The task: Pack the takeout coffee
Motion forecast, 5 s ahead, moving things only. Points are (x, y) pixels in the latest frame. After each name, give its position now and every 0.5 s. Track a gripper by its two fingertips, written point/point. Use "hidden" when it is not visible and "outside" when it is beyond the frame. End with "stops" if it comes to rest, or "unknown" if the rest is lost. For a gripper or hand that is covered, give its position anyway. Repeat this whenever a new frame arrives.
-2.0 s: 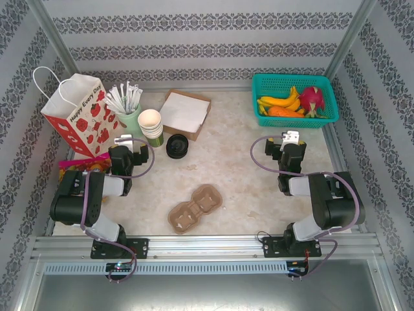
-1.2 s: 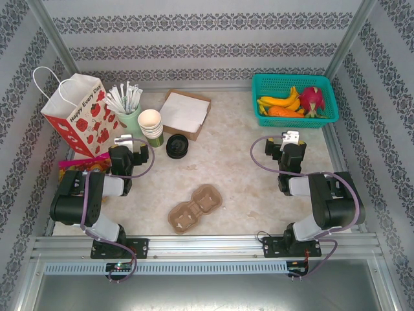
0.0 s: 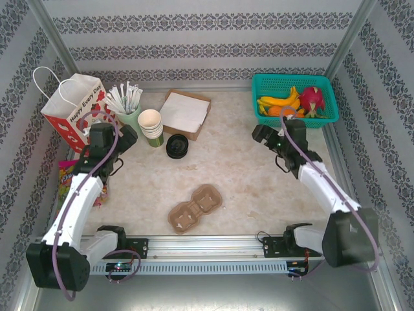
green paper cup: (151, 123) (151, 123) (151, 123) (152, 123) (153, 124) (152, 123) (149, 121) (148, 112) (164, 110) (202, 130) (224, 144)
robot's left gripper: (111, 147)/(130, 132) (132, 130)/(149, 120) (137, 123)/(146, 118) (138, 124)/(143, 122) (141, 124)/(141, 124) (140, 124)/(141, 124) (134, 122)/(135, 122) (134, 112)/(134, 112) (148, 107)/(148, 107) (189, 124)/(189, 124) (216, 140)/(216, 140)
robot's right gripper: (256, 131)/(274, 140) (226, 132)/(245, 138) (226, 126)/(246, 133) (230, 127)/(250, 133) (231, 126)/(251, 133) (233, 125)/(253, 132) (233, 126)/(253, 132) (232, 124)/(253, 128) (231, 129)/(251, 125) (247, 131)/(263, 142) (238, 139)/(252, 149)

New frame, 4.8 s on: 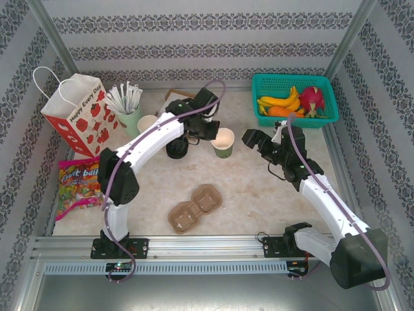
green paper cup: (223, 143) (226, 147) (221, 151) (217, 153) (216, 153) (219, 156) (223, 159) stops
black plastic lid: (177, 145) (177, 145) (177, 145) (177, 145) (177, 145) (177, 145) (177, 145) (178, 145) (179, 143) (194, 121) (206, 108)
robot's left gripper: (211, 136)/(212, 136) (216, 140)/(216, 140) (211, 145)/(212, 146) (205, 144)/(210, 146) (186, 133)/(207, 135) (179, 143)/(197, 142) (180, 142)/(191, 141) (181, 141)/(189, 141) (185, 140)/(186, 141) (195, 122)/(196, 122) (215, 104)/(216, 104)
robot's right gripper: (244, 135)/(258, 146) (238, 140)/(252, 151) (240, 143)/(254, 154) (239, 143)/(253, 154) (240, 140)/(255, 151) (242, 133)/(258, 143) (243, 132)/(259, 142) (243, 132)/(259, 142) (243, 132)/(260, 142) (241, 131)/(257, 139) (226, 120)/(239, 123)

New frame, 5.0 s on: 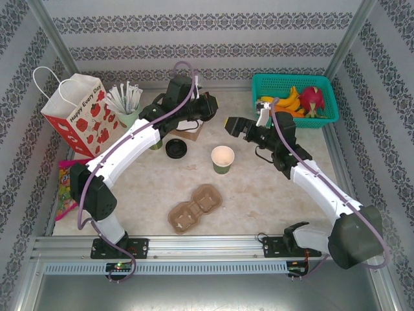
black plastic lid: (206, 108) (208, 104) (214, 95) (217, 88) (211, 91) (217, 106) (224, 110) (229, 109) (233, 109) (236, 106) (232, 102)
robot's left gripper: (215, 105)/(216, 104) (219, 92)/(219, 92) (216, 83)/(216, 83) (220, 79)/(220, 78) (216, 98)/(216, 98) (221, 122)/(221, 123) (226, 124)/(226, 125) (227, 124)/(227, 125) (222, 125)/(223, 143) (204, 109)/(217, 130) (180, 97)/(200, 97)
robot's right gripper: (226, 120)/(239, 124) (218, 116)/(235, 108) (230, 104)/(243, 105) (244, 78)/(244, 94) (246, 86)/(260, 87) (231, 107)/(243, 114) (227, 111)/(235, 117) (228, 112)/(231, 114) (237, 111)/(240, 111) (243, 102)/(246, 100) (236, 98)/(237, 95)

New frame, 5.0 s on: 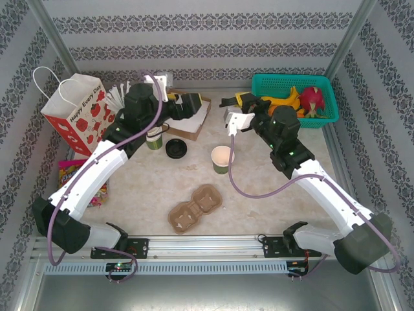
black plastic lid: (232, 102) (223, 107) (220, 110) (218, 113) (217, 112) (214, 112) (207, 112) (204, 120) (212, 134) (217, 147) (220, 153)
robot's left gripper: (179, 97)/(200, 97) (189, 104)/(206, 99) (206, 112)/(213, 109) (207, 115)/(212, 113) (210, 115)/(211, 114) (207, 113)/(207, 113) (197, 113)/(197, 113) (192, 116)/(192, 116) (203, 133)/(203, 133) (207, 145)/(208, 145) (212, 151)/(212, 151)
robot's right gripper: (236, 98)/(237, 95) (223, 105)/(222, 104) (217, 113)/(217, 112) (217, 115)/(217, 114) (217, 113)/(216, 113) (216, 114)/(211, 108) (213, 126)/(217, 104) (225, 130)/(249, 114) (243, 133)/(266, 135) (243, 140)/(256, 154) (236, 138)/(244, 154)

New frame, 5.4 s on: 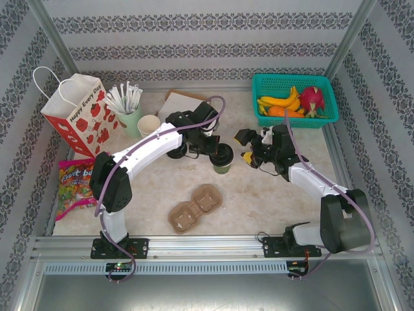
robot's right gripper: (233, 138)/(241, 154) (230, 140)/(238, 156) (229, 141)/(236, 156) (228, 139)/(236, 154) (242, 144)/(247, 156) (238, 152)/(242, 160) (233, 156)/(236, 161) (234, 158)/(236, 161) (234, 159)/(236, 161) (232, 158)/(234, 159) (240, 156)/(246, 162)

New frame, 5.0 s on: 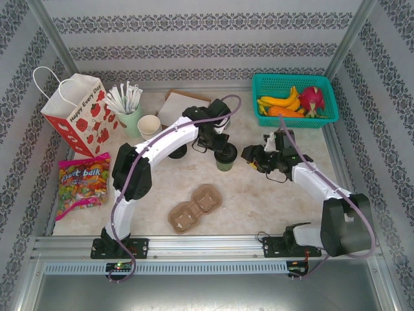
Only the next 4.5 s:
robot's right gripper: (240, 156)/(247, 162) (237, 147)/(244, 154) (235, 148)/(241, 154) (236, 150)/(241, 155) (242, 140)/(251, 148) (245, 152)/(258, 163) (239, 160)/(251, 169) (232, 162)/(242, 169) (229, 164)/(240, 170) (230, 164)/(239, 168)

